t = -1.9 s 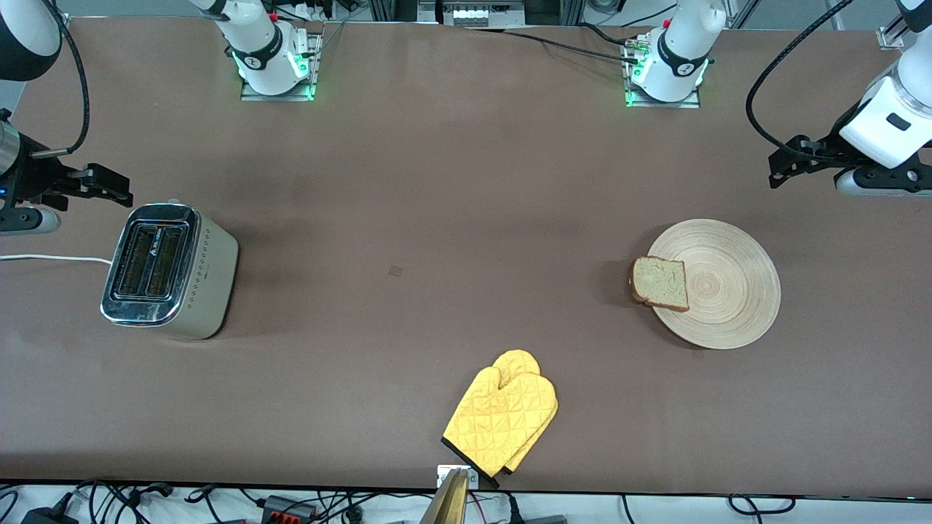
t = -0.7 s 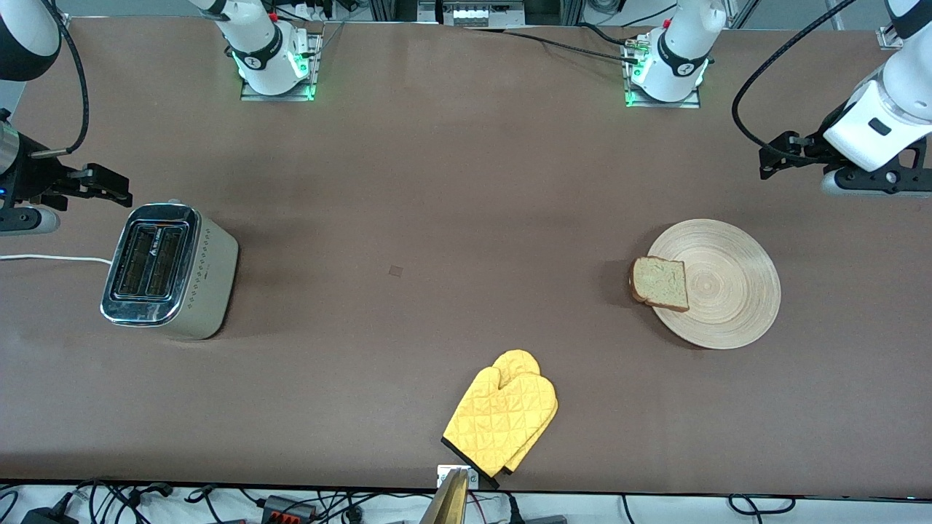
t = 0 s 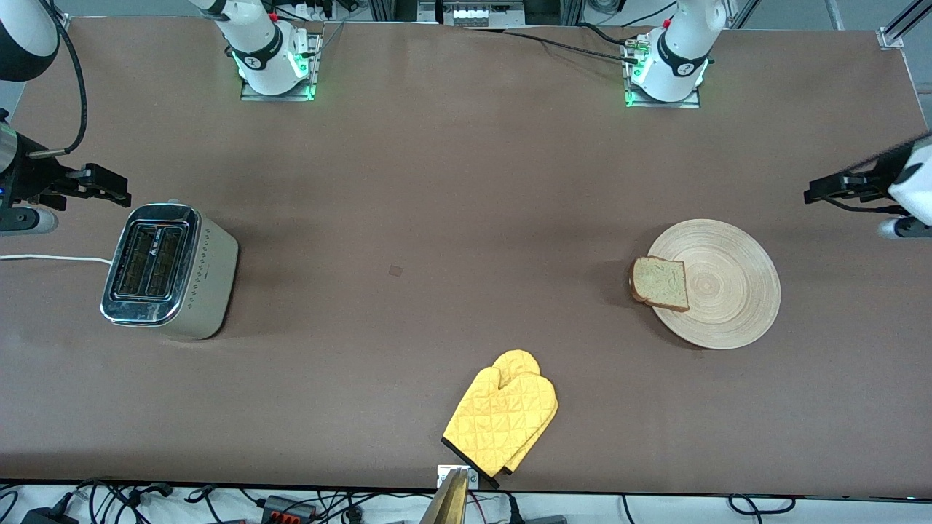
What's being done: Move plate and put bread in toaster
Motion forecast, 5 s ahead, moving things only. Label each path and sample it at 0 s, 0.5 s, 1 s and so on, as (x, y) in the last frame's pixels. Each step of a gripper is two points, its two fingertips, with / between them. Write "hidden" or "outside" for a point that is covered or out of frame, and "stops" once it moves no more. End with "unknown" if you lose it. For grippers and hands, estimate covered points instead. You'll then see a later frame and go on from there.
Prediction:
round wooden plate: (712, 284) (712, 284) (712, 284) (712, 284) (712, 284) (688, 290) (610, 300) (530, 284) (497, 274) (476, 267) (456, 261)
slice of bread: (660, 282) (660, 282) (660, 282) (660, 282) (656, 279) (629, 282) (550, 297) (471, 284) (441, 272) (422, 263) (403, 255)
robot's left gripper: (810, 197)/(863, 196) (825, 234)/(857, 239) (771, 255)/(779, 261) (753, 261)/(756, 265) (757, 266)/(757, 267) (739, 273)/(740, 273) (658, 288)/(658, 289) (574, 265)/(575, 265) (502, 238)/(504, 238) (499, 244)/(507, 246) (522, 260)/(537, 271)
robot's right gripper: (67, 205)/(126, 202) (67, 204)/(126, 201) (67, 204)/(126, 200) (67, 203)/(126, 200) (67, 202)/(125, 200) (67, 202)/(125, 200) (69, 199)/(127, 196) (81, 191)/(138, 187) (144, 205)/(192, 198) (206, 222)/(247, 222) (245, 229)/(281, 234)

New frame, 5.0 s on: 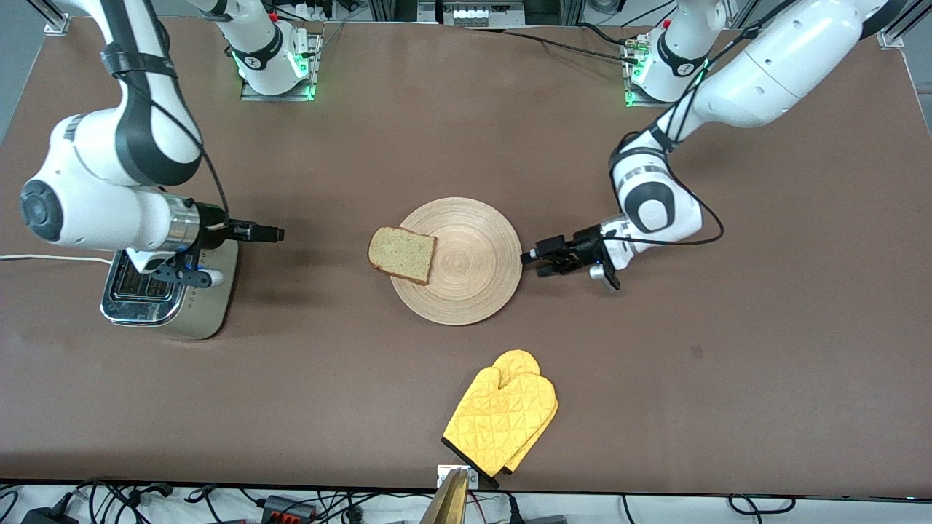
robot's left gripper: (521, 260)/(536, 271) (594, 271)/(602, 295) (658, 268)/(672, 294) (711, 233)/(747, 254) (760, 190)/(817, 203) (785, 181)/(849, 188) (778, 182)/(843, 186) (785, 182)/(849, 184) (789, 174)/(854, 176) stops
robot's right gripper: (244, 229)/(280, 234) (287, 223)/(320, 227) (323, 230)/(353, 235) (333, 244)/(360, 250) (350, 245)/(373, 249) (357, 245)/(381, 248) (365, 248)/(384, 250) (371, 249)/(382, 251) (379, 253)/(382, 254) (390, 260)/(392, 260) (383, 271)/(385, 271)

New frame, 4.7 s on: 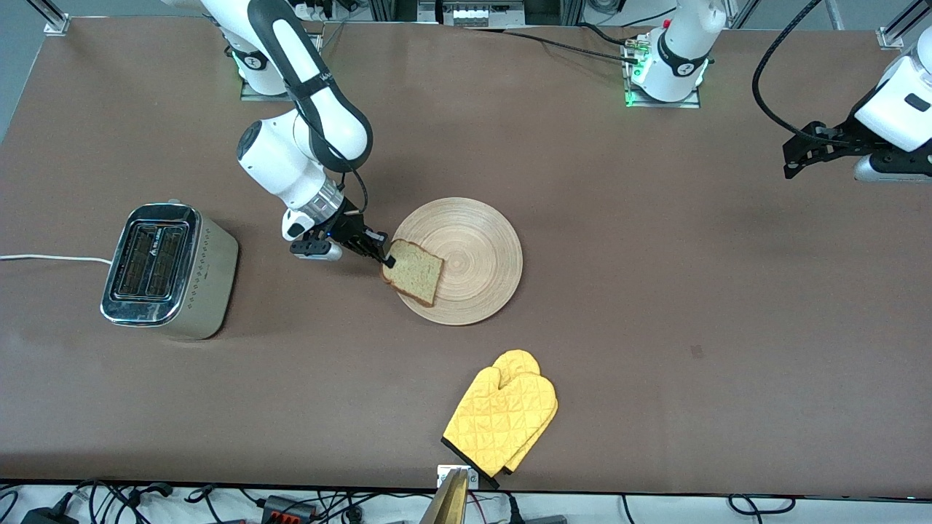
slice of bread: (414, 272) (381, 267) (348, 261) (260, 236) (198, 212) (175, 225) (154, 240) (139, 254) (147, 263) stops
robot's right gripper: (389, 264)/(392, 264) (362, 275)/(364, 274) (322, 265)/(325, 264) (231, 246)/(235, 245) (169, 219)/(174, 219) (114, 224)/(119, 224) (101, 243)/(107, 243) (110, 263)/(116, 263) (126, 271)/(132, 271) (131, 274)/(136, 274) (115, 275)/(156, 275)

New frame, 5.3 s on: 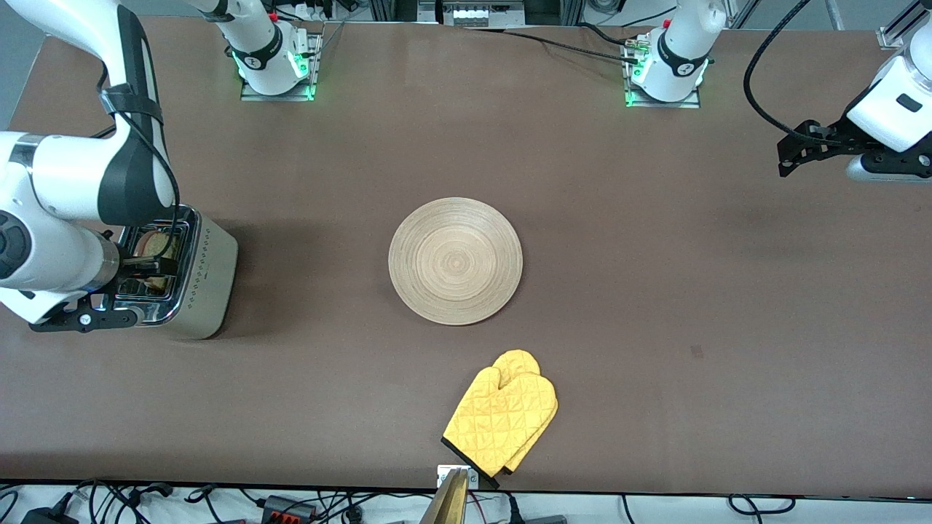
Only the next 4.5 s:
robot's right gripper: (107, 271)/(164, 270) (106, 249)/(159, 246) (87, 228)/(146, 223) (89, 229)/(147, 224) (79, 223)/(138, 219) (63, 204)/(117, 204) (66, 197)/(121, 196) (53, 206)/(112, 205) (64, 203)/(122, 201) (66, 201)/(124, 199)

